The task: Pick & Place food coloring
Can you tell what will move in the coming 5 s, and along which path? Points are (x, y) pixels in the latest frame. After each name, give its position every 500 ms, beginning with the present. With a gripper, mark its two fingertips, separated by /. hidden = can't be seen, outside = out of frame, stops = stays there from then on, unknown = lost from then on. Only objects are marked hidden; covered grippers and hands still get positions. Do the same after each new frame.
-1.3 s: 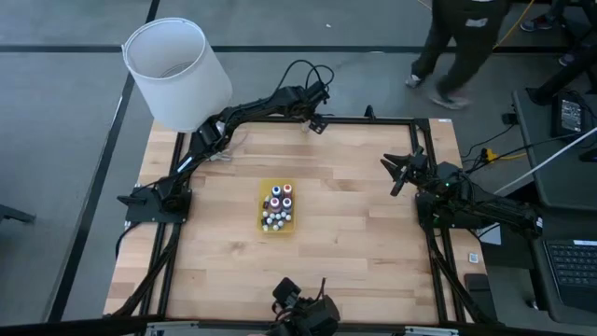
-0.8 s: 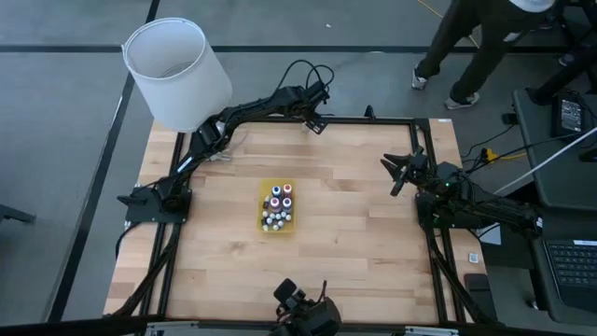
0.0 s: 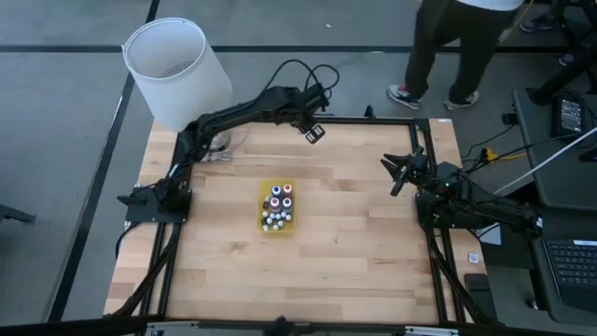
robot's left gripper: (304, 118)/(309, 123) (285, 149)/(289, 156) (270, 168)/(274, 175) (268, 178)/(272, 184) (268, 181)/(271, 188) (272, 175)/(277, 186) (273, 171)/(279, 190) (268, 163)/(269, 186) (249, 162)/(252, 182) (239, 161)/(241, 181) (234, 157)/(238, 177)

